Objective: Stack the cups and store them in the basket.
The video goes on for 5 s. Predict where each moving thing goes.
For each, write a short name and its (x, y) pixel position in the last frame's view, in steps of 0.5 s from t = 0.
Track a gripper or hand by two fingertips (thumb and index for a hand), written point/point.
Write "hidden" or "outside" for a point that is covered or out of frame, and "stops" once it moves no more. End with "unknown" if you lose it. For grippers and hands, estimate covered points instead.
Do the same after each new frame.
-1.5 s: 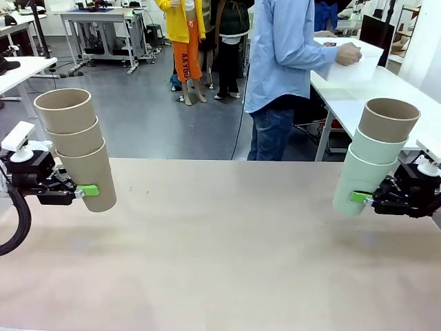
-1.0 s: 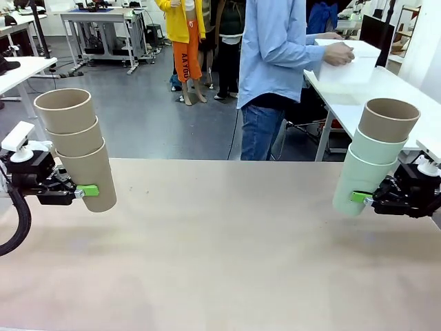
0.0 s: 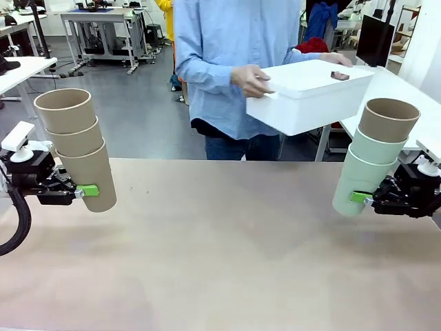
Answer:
stack of green and brown cups: (373, 155) (373, 155) (373, 155) (373, 155) (374, 154) (375, 153) (375, 153) (375, 153) (375, 153) (375, 153) (384, 137)
white plastic basket: (309, 94) (284, 118) (259, 141) (234, 164) (236, 173) (237, 182) (238, 188) (238, 188) (237, 186) (233, 181) (232, 182)
hand on the left: (269, 78)/(273, 92) (231, 96)/(231, 109) (193, 114)/(190, 126) (156, 132)/(148, 142) (154, 142)/(147, 152) (153, 152)/(146, 163) (152, 157)/(145, 168) (153, 153)/(145, 164) (156, 146)/(148, 157) (163, 126)/(157, 139) (164, 125)/(158, 139)
hand on the right: (340, 62)/(351, 66) (332, 85)/(342, 92) (323, 108)/(332, 117) (314, 132)/(322, 143) (317, 142)/(325, 153) (320, 153)/(329, 164) (325, 159)/(333, 170) (325, 165)/(332, 175) (324, 173)/(330, 182) (321, 187)/(326, 194) (320, 194)/(325, 200)

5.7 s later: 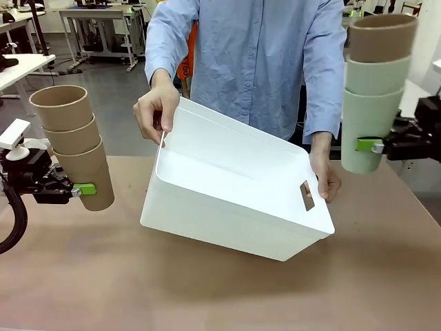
stack of green and brown cups: (374, 92) (282, 89) (260, 131) (251, 164) (240, 186) (229, 191) (238, 198) (243, 214) (243, 209) (248, 199) (252, 191)
white plastic basket: (235, 184) (235, 184) (234, 185) (234, 185) (235, 184) (235, 182) (232, 183) (234, 183) (235, 180) (242, 174) (248, 168)
hand on the left: (167, 130)/(161, 143) (167, 132)/(161, 145) (164, 131)/(159, 145) (165, 132)/(160, 146) (166, 131)/(161, 144) (166, 128)/(161, 142) (165, 135)/(159, 148) (165, 137)/(160, 150) (159, 140)/(151, 150) (155, 141)/(148, 150) (156, 143)/(150, 152)
hand on the right: (324, 197)/(329, 202) (324, 198)/(329, 203) (324, 199)/(328, 205) (324, 200)/(328, 205) (324, 198)/(328, 204) (322, 195)/(327, 201) (319, 199)/(324, 205) (321, 197)/(326, 203) (325, 185)/(330, 193) (336, 159)/(341, 167) (342, 142)/(348, 149)
robot's right gripper: (339, 124)/(350, 144) (287, 122)/(285, 143) (275, 154)/(269, 179) (269, 178)/(262, 204) (258, 197)/(253, 226) (247, 201)/(241, 230) (248, 194)/(242, 222) (261, 180)/(257, 206) (305, 132)/(306, 152) (434, 124)/outside outside

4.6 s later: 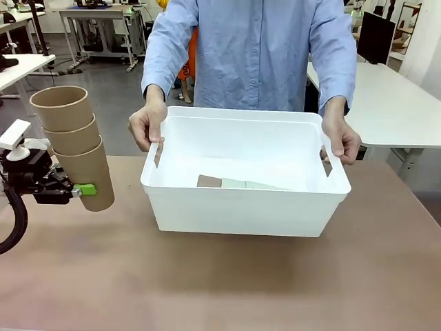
stack of brown cups: (75, 146) (75, 146) (75, 146) (75, 146) (75, 146) (74, 110) (73, 73) (116, 63) (179, 76) (211, 105) (234, 131)
stack of green and brown cups: (249, 197) (252, 190) (249, 188) (217, 194) (207, 197) (207, 198) (206, 200) (206, 201) (206, 202) (206, 204) (206, 206)
white plastic basket: (244, 172) (248, 168) (250, 165) (247, 163) (235, 165) (236, 167) (236, 169) (236, 171) (236, 172) (237, 174) (236, 176)
hand on the left: (155, 141)/(148, 150) (156, 144)/(150, 154) (156, 150)/(150, 161) (153, 159)/(148, 169) (144, 162)/(140, 172) (143, 164)/(139, 174) (143, 167)/(139, 176) (143, 168)/(139, 177) (143, 168)/(139, 177) stops
hand on the right: (338, 154)/(344, 161) (341, 139)/(348, 146) (339, 126)/(346, 134) (331, 112)/(337, 119) (318, 116)/(325, 123) (319, 117)/(326, 124) (319, 119)/(326, 125) (320, 121)/(327, 127) (321, 123)/(327, 129) (322, 126)/(328, 132) (322, 129)/(328, 135)
robot's left gripper: (95, 189)/(107, 167) (95, 189)/(107, 167) (95, 189)/(107, 167) (95, 189)/(107, 167) (95, 189)/(107, 167) (90, 179)/(102, 158) (74, 121)/(89, 103) (110, 103)/(120, 87) (171, 131)/(173, 113) (204, 152)/(201, 133) (217, 170)/(213, 149)

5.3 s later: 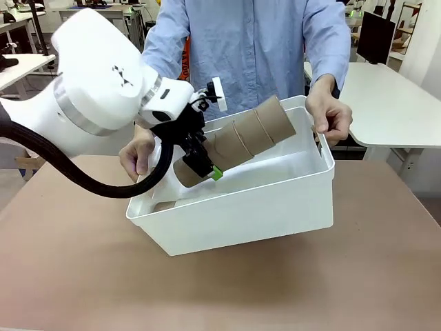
stack of brown cups: (236, 142) (238, 167) (243, 170) (236, 174) (230, 180) (234, 176) (237, 169) (239, 164) (240, 153) (239, 136) (237, 119)
stack of green and brown cups: (205, 208) (206, 208) (214, 210) (212, 209) (212, 208) (220, 201) (224, 192) (226, 187) hidden hidden hidden
white plastic basket: (236, 177) (237, 177) (244, 179) (242, 179) (242, 178) (252, 175) (257, 170) (260, 166) (260, 155) (257, 138) (253, 120)
hand on the left: (142, 173)/(138, 182) (143, 175)/(139, 184) (152, 179)/(147, 187) (150, 176)/(145, 185) (149, 172)/(145, 182) (159, 157)/(153, 167) (165, 143)/(158, 152) (167, 137)/(161, 147) (171, 125)/(165, 135) (174, 107)/(168, 118) (180, 90)/(174, 101)
hand on the right: (322, 131)/(328, 137) (321, 132)/(327, 137) (326, 137)/(332, 142) (326, 136)/(332, 141) (327, 135)/(333, 140) (342, 141)/(348, 147) (350, 142)/(356, 148) (353, 138)/(358, 145) (349, 125)/(355, 133) (341, 107)/(347, 115) (327, 91)/(333, 99)
robot's left gripper: (220, 180)/(216, 158) (219, 194)/(215, 173) (224, 198)/(220, 175) (229, 194)/(224, 169) (213, 159)/(209, 137) (160, 116)/(162, 97) (55, 88)/(71, 70) (20, 91)/(41, 73) (25, 93)/(46, 75) stops

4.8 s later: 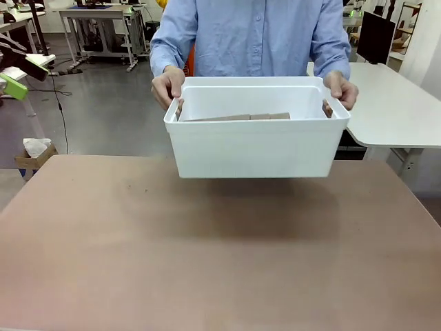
stack of brown cups: (239, 126) (235, 108) (231, 106) hidden hidden (324, 61) hidden hidden hidden hidden hidden
white plastic basket: (256, 128) (248, 108) (245, 105) (242, 100) (268, 86) (315, 67) (337, 58) (353, 54) (372, 71) (379, 80) (380, 84)
hand on the left: (176, 96)/(170, 107) (185, 80)/(180, 92) (184, 80)/(180, 91) (179, 74)/(176, 86) (218, 65)/(218, 77) (289, 54)/(291, 65) (333, 48)/(334, 58) (365, 46)/(365, 55) (390, 65)/(389, 73) (398, 76)/(397, 84) (396, 83)/(398, 89)
hand on the right: (336, 96)/(342, 104) (314, 83)/(320, 92) (306, 81)/(312, 90) (298, 72)/(305, 78) (308, 56)/(317, 60) (333, 36)/(345, 37) (333, 28)/(345, 29) (337, 28)/(348, 28) (355, 44)/(364, 45) (361, 55)/(370, 56) outside

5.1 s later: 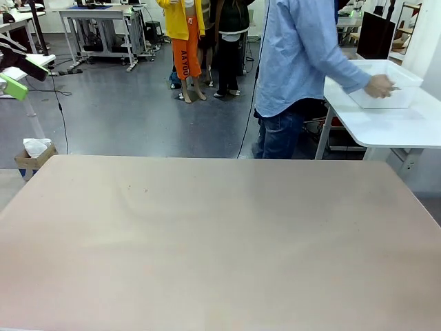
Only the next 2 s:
hand on the left: (394, 83)/(398, 90) (331, 111)/(330, 117) (291, 126)/(286, 134) (287, 126)/(283, 134) (287, 127)/(283, 136)

